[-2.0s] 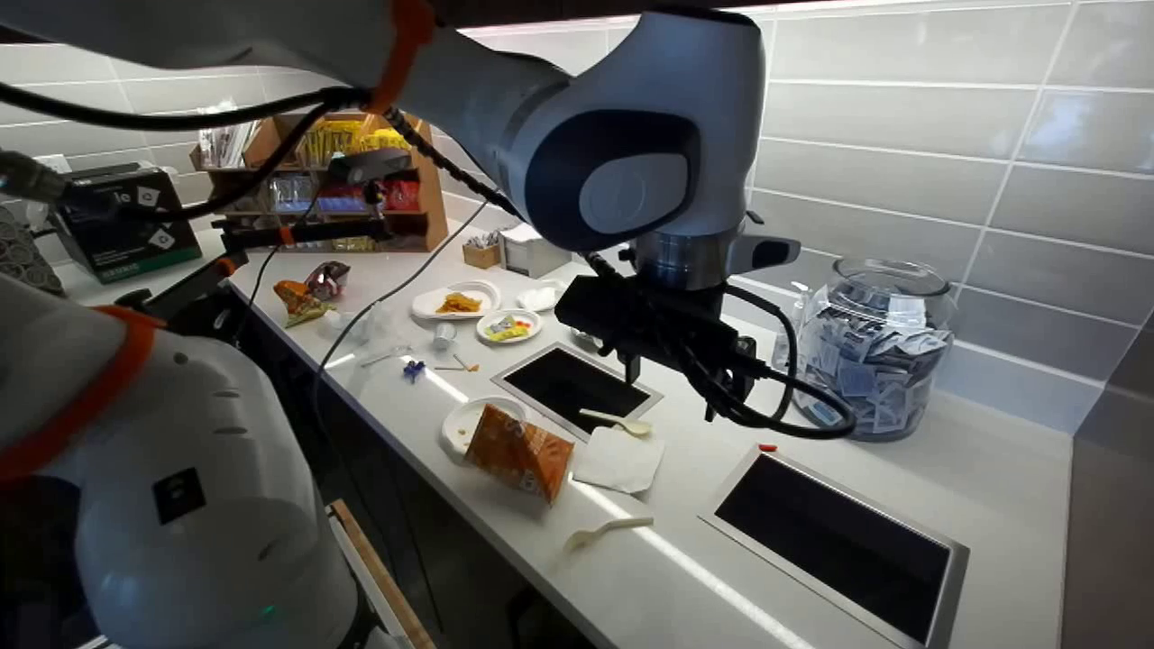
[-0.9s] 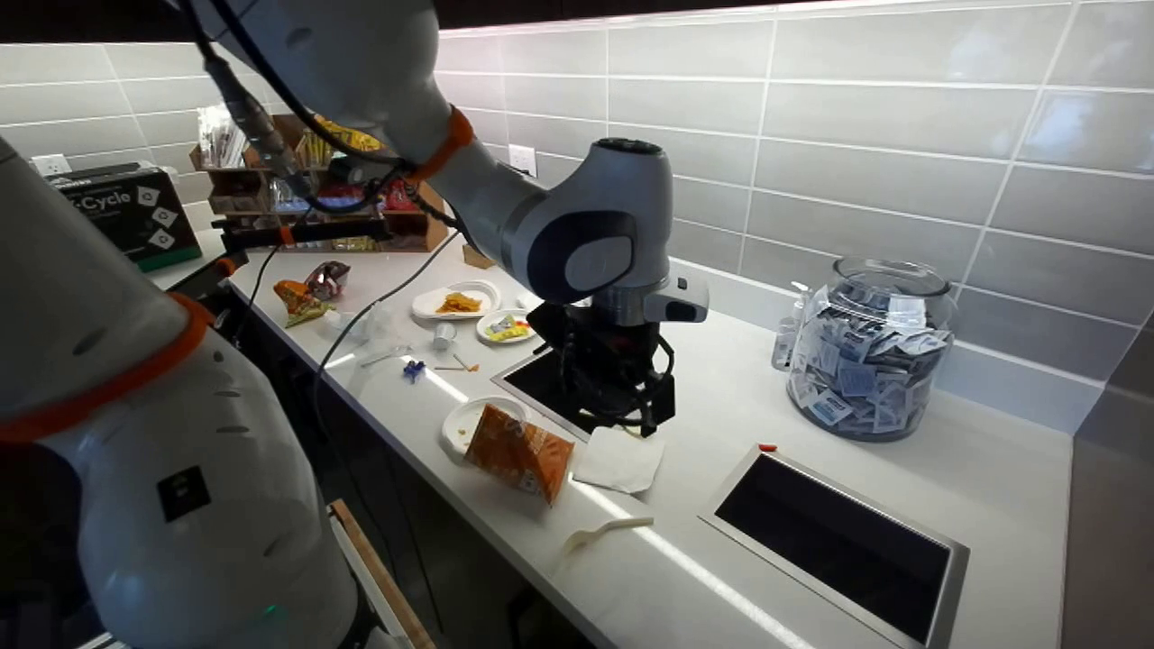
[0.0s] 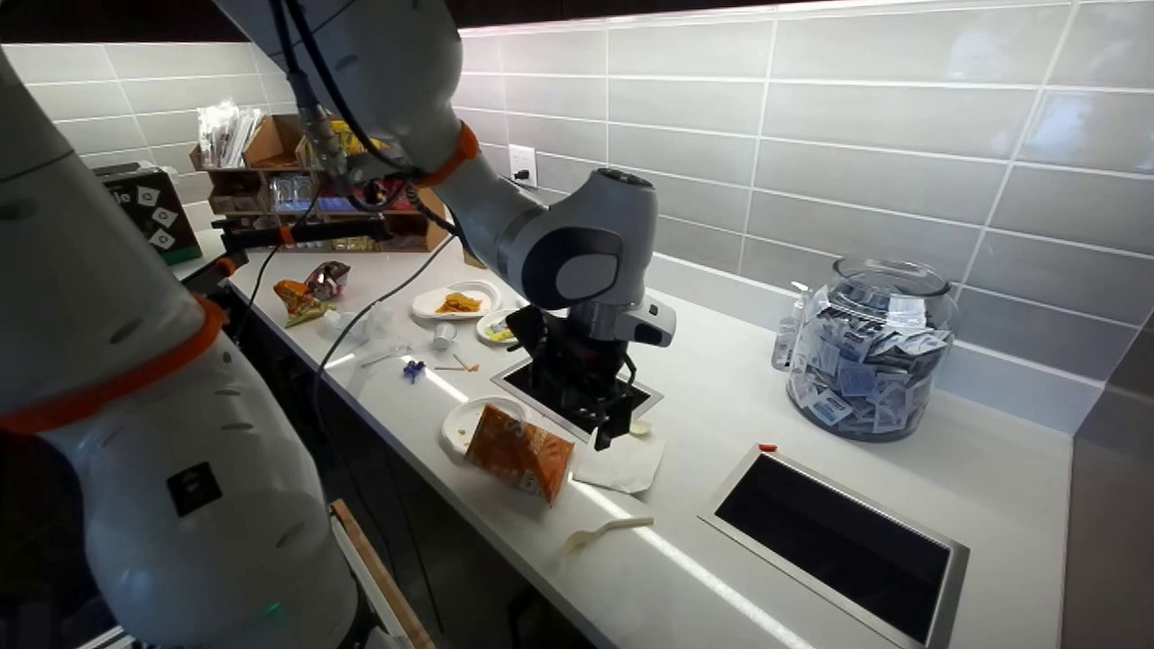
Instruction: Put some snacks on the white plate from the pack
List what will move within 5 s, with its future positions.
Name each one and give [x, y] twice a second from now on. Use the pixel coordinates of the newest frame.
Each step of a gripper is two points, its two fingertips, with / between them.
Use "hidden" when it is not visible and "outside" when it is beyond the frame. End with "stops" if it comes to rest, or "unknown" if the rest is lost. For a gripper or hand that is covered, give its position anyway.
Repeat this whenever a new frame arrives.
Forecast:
orange snack bag: [519, 452] [519, 452] [519, 452] [519, 452] [519, 452] [519, 449] [529, 435] [546, 414] [525, 391] [508, 380] [502, 375]
gripper: [601, 446]/[569, 408] [574, 450]/[552, 410] [564, 450]/[552, 408] [536, 451]/[529, 408] [521, 446]/[518, 415] [521, 437]/[521, 430] [539, 423]/[539, 422] [558, 396]/[558, 396] [539, 372]/[539, 371] [516, 364]/[516, 363] [513, 363]/[512, 363]

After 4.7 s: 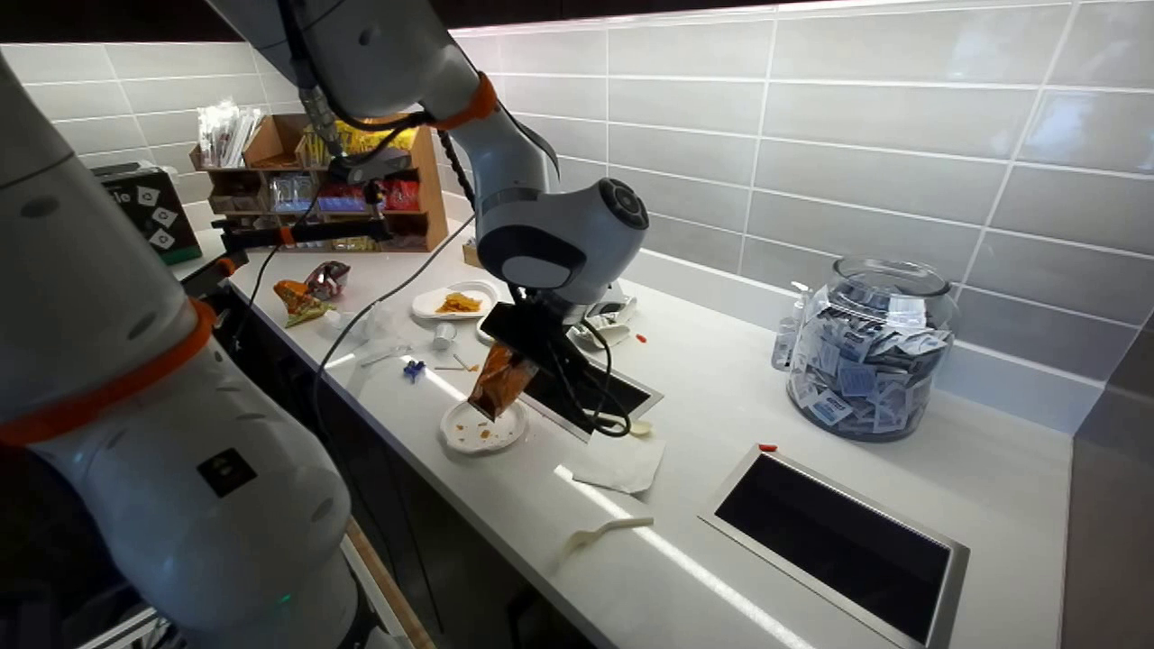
orange snack bag: [503, 377] [501, 373] [496, 364] [485, 354] [478, 344] [471, 339] [465, 337] [460, 335] [465, 332] stops
yellow-orange chips: hidden hidden hidden hidden hidden hidden hidden hidden [463, 377] [465, 399] [467, 422]
gripper: [513, 363]/[512, 363] [510, 362]/[510, 361] [506, 360]/[506, 360] [497, 349]/[496, 349] [494, 344]/[493, 344] [488, 341]/[488, 341] [484, 347]/[483, 347] [473, 343]/[473, 343] [479, 338]/[478, 338] stops

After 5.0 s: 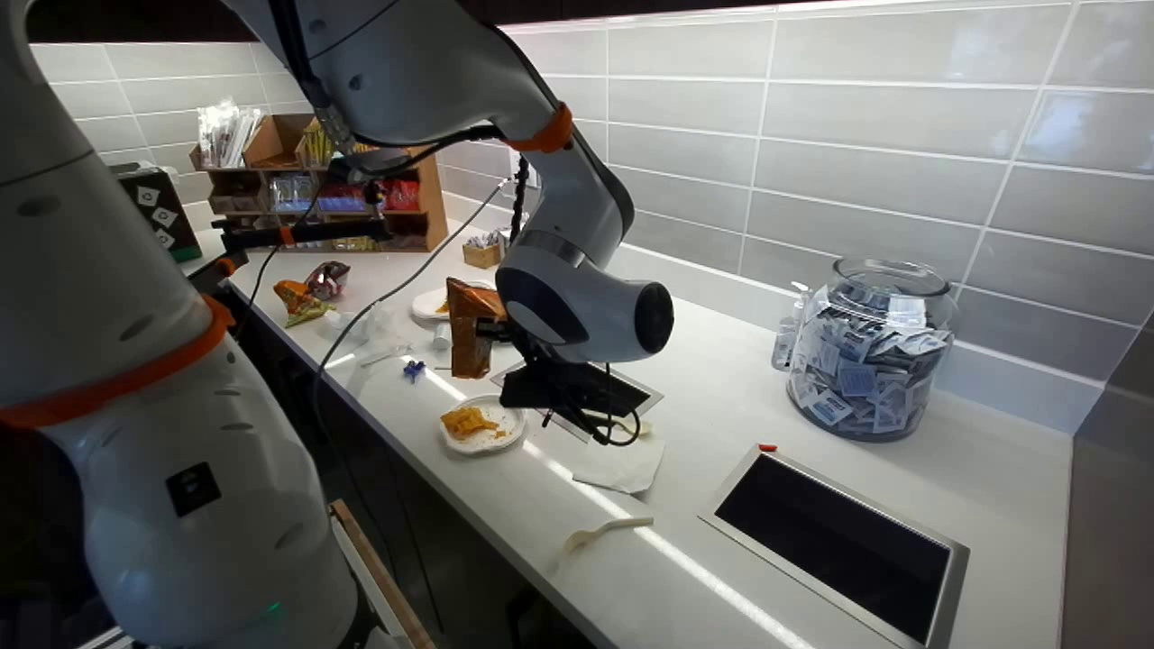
orange snack bag: [472, 328] [474, 328] [467, 319] [473, 313] [482, 316] [494, 329] [507, 344] [539, 362] [571, 382] [584, 415] [586, 439]
gripper: [487, 337]/[486, 337] [489, 338]/[488, 338] [482, 328]/[482, 328] [487, 315]/[486, 315] [493, 309]/[493, 309] [499, 312]/[499, 312] [504, 318]/[503, 318] [535, 336]/[535, 336] [572, 351]/[572, 351] [584, 381]/[583, 381] [584, 410]/[583, 410]

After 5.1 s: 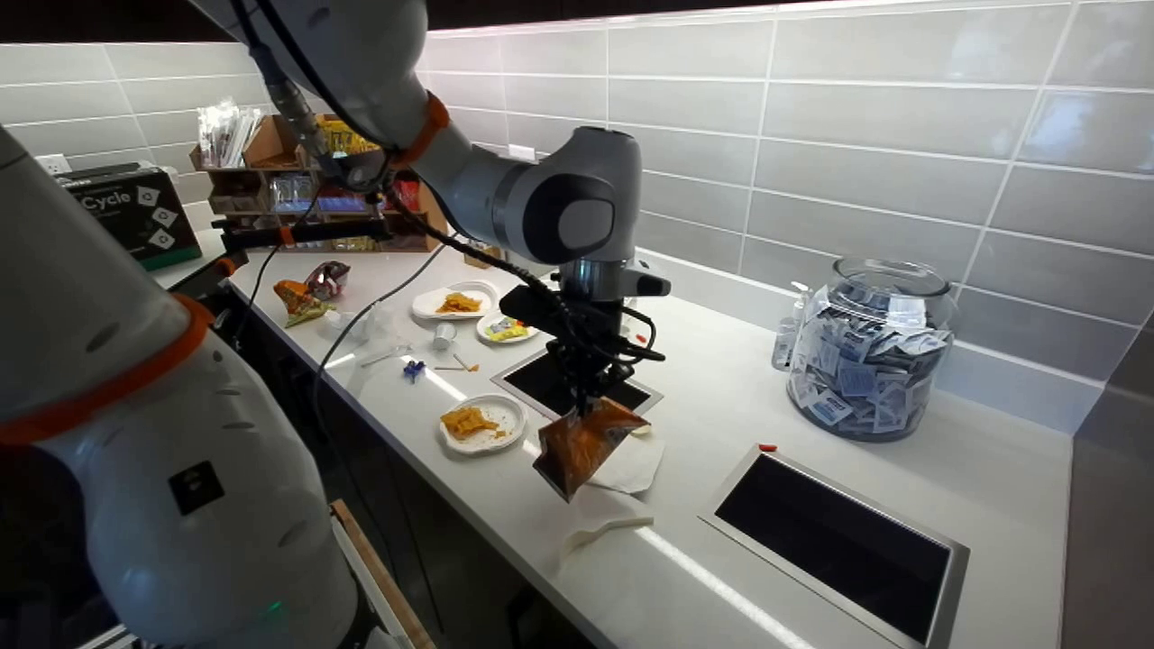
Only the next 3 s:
orange snack bag: [586, 445] [588, 453] [599, 460] [604, 473] stops
gripper: [585, 414]/[584, 414] [590, 425]/[581, 420] [606, 428]/[568, 409] [608, 420]/[556, 401] [602, 412]/[550, 394] [597, 387]/[545, 372] [584, 352]/[531, 341]

